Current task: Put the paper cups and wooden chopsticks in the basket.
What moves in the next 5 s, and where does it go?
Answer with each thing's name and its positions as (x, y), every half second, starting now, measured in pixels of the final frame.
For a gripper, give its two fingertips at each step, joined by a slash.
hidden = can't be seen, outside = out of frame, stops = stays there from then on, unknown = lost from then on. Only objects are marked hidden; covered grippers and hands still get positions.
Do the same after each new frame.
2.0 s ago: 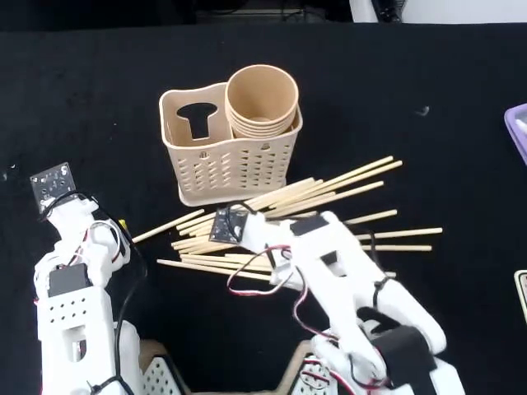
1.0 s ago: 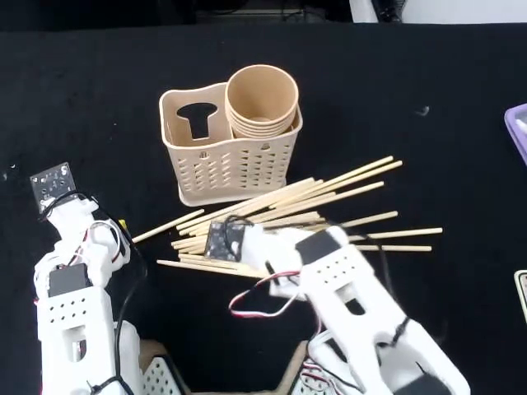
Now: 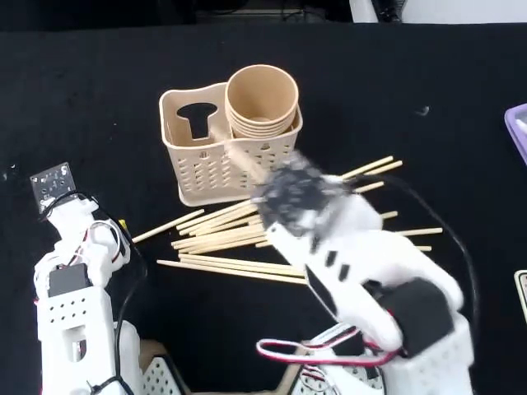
wooden chopstick: (276, 186) (234, 109) (194, 70) (183, 89) (182, 106) (182, 108) stops
wooden chopstick: (282, 189) (233, 99) (193, 61) (195, 79) (188, 127) (179, 150) stops
left gripper: (109, 235)/(124, 230) (109, 235)/(124, 230) (109, 235)/(124, 230) (109, 235)/(124, 230) (109, 235)/(124, 230) (111, 224)/(127, 224) (120, 196)/(138, 206) (125, 182)/(142, 195) (124, 175)/(141, 186) (119, 166)/(138, 172) (133, 166)/(154, 173)
right gripper: (278, 196)/(287, 190) (218, 100)/(236, 91) (177, 54)/(195, 44) (188, 61)/(220, 44) (226, 124)/(264, 105) (255, 177)/(290, 162) (285, 218)/(315, 206) (297, 233)/(326, 225) stops

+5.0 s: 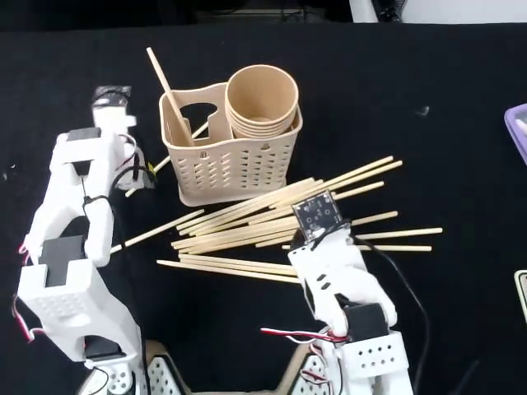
wooden chopstick: (179, 149) (179, 149) (132, 143) (79, 133) (61, 77) (153, 65) (191, 75) (176, 89) (183, 132) stops
left gripper: (134, 166)/(155, 173) (147, 168)/(156, 174) (113, 161)/(121, 166) (75, 150)/(82, 155) (68, 107)/(78, 107) (155, 85)/(165, 84) (192, 99)/(202, 97) (177, 106)/(199, 102) (153, 84)/(178, 79) (66, 135)/(95, 131) (101, 221)/(121, 233)

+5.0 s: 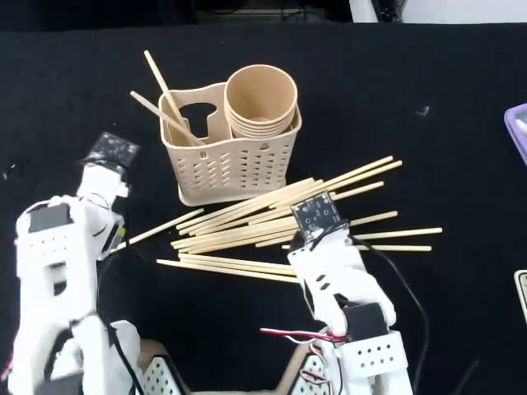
wooden chopstick: (133, 241) (133, 241) (130, 245) (130, 255) (183, 254) (220, 258) (234, 266) (234, 264) (234, 266) (230, 271) (218, 265)
wooden chopstick: (233, 272) (233, 272) (233, 272) (233, 272) (233, 272) (233, 272) (233, 272) (232, 268) (231, 266) (228, 275) (220, 268)
left gripper: (100, 221)/(120, 232) (116, 231)/(133, 244) (122, 243)/(131, 251) (113, 260)/(119, 266) (159, 260)/(165, 266) (196, 263)/(201, 269) (205, 267)/(213, 278) (209, 263)/(221, 274) (207, 266)/(214, 274) (204, 273)/(211, 281) (201, 267)/(208, 276)
right gripper: (296, 233)/(324, 226) (296, 233)/(324, 226) (296, 233)/(324, 226) (300, 232)/(328, 226) (334, 223)/(363, 222) (345, 220)/(375, 221) stops

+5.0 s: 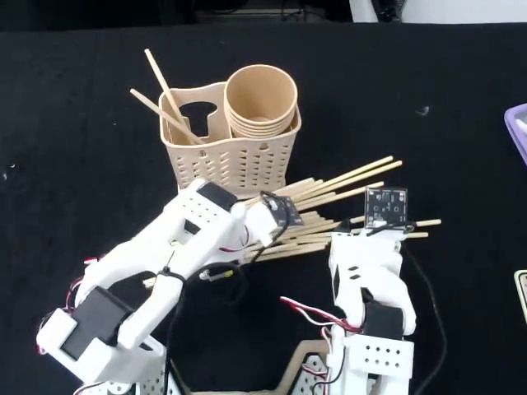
wooden chopstick: (218, 265) (228, 263) (218, 257) (214, 256) (205, 257) (194, 249) (175, 234) (143, 203) (98, 183) (68, 142) (129, 62)
wooden chopstick: (220, 268) (221, 269) (218, 260) (215, 259) (208, 258) (197, 251) (178, 239) (144, 210) (99, 189) (71, 146) (133, 65)
left gripper: (201, 267)/(208, 276) (203, 271)/(213, 284) (195, 258)/(203, 268) (192, 260)/(199, 268) (186, 261)/(192, 268) (172, 257)/(178, 264) (154, 248)/(161, 253) (131, 220)/(141, 223) (93, 184)/(104, 186) (62, 133)/(74, 129) (129, 65)/(142, 60)
right gripper: (346, 220)/(375, 221) (346, 220)/(375, 221) (346, 220)/(375, 221) (346, 220)/(375, 221) (346, 220)/(375, 221) (347, 218)/(377, 219) (347, 212)/(377, 213) (326, 212)/(357, 207) (278, 244)/(301, 229) (268, 256)/(287, 236) (268, 258)/(287, 238)

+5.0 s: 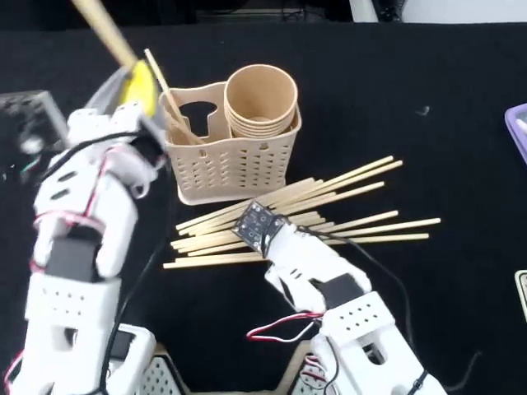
wooden chopstick: (129, 62) (149, 78) (169, 95) (189, 112) stops
wooden chopstick: (133, 65) (151, 82) (169, 100) (188, 117) stops
wooden chopstick: (240, 260) (240, 260) (240, 260) (240, 260) (240, 260) (240, 260) (240, 259) (239, 255) (234, 236) (232, 235) (235, 253)
wooden chopstick: (251, 254) (251, 254) (251, 254) (251, 254) (251, 254) (251, 254) (252, 254) (254, 252) (256, 238) (258, 230) (259, 230)
wooden chopstick: (368, 230) (368, 230) (368, 230) (368, 230) (368, 230) (368, 230) (372, 244) (381, 277) (386, 301) (387, 308) (387, 308)
wooden chopstick: (355, 240) (355, 240) (355, 240) (355, 240) (355, 240) (355, 240) (357, 259) (364, 304) (365, 322) stops
wooden chopstick: (327, 229) (327, 229) (327, 229) (327, 229) (327, 229) (327, 229) (322, 236) (311, 252) (303, 251) (302, 252) (304, 264)
left gripper: (129, 65)/(142, 60) (142, 64)/(162, 60) (155, 64)/(182, 60) (167, 63)/(202, 60) (83, 176)/(113, 172) (97, 232)/(120, 230) (101, 238)/(123, 235) stops
right gripper: (268, 258)/(287, 238) (269, 258)/(287, 238) (269, 258)/(287, 238) (269, 258)/(287, 239) (271, 267)/(285, 245) (273, 269)/(285, 246) (272, 265)/(281, 244) (273, 264)/(280, 251) (265, 249)/(271, 239) (279, 246)/(285, 235) (313, 259)/(319, 245)

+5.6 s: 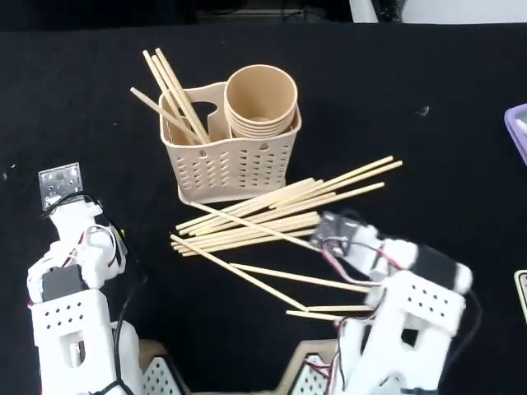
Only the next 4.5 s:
wooden chopstick: (364, 321) (364, 321) (376, 337) (376, 339) (376, 340) (380, 335) (375, 328) stops
right gripper: (352, 274)/(360, 256) (372, 311)/(385, 293) (396, 334)/(410, 317) (409, 333)/(424, 316) (399, 343)/(413, 328) (403, 333)/(417, 318) (402, 323)/(413, 304) (400, 323)/(410, 304) (398, 323)/(406, 303) (397, 323)/(403, 303)

